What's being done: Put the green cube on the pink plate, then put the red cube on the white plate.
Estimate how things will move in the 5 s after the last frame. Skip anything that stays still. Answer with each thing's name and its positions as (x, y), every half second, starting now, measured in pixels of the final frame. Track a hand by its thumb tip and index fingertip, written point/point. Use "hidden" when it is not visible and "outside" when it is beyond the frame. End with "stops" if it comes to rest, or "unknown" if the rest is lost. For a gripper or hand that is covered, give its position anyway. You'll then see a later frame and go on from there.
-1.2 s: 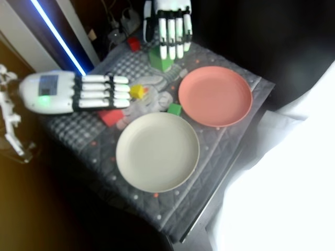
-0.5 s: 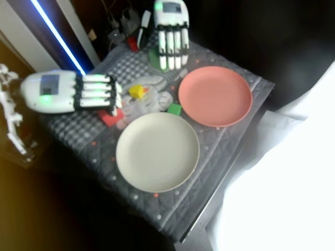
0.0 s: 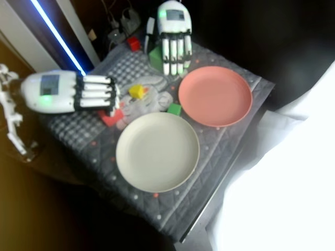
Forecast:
large green cube: (161, 59) (169, 51) (186, 50) (207, 65) (208, 83) (199, 95) stops
large red cube: (110, 114) (110, 114) (110, 114) (110, 114) (110, 114) (110, 114) (109, 115) (109, 116) (109, 115) (118, 111) (140, 128)
left robot hand: (97, 94)/(119, 93) (98, 95)/(120, 93) (98, 96)/(121, 93) (99, 97)/(122, 94) (100, 98)/(123, 95) (100, 99)/(125, 95) (102, 101)/(126, 98) (104, 104)/(126, 101) (106, 104)/(128, 101) (113, 100)/(137, 97) (136, 117)/(162, 114)
right robot hand: (146, 51)/(166, 74) (158, 42)/(174, 62) (176, 39)/(195, 60) (194, 56)/(218, 77) (193, 70)/(230, 87) (181, 72)/(239, 87) (180, 61)/(234, 72) (180, 50)/(229, 57) (179, 40)/(225, 45) (179, 37)/(224, 41) (174, 27)/(224, 31)

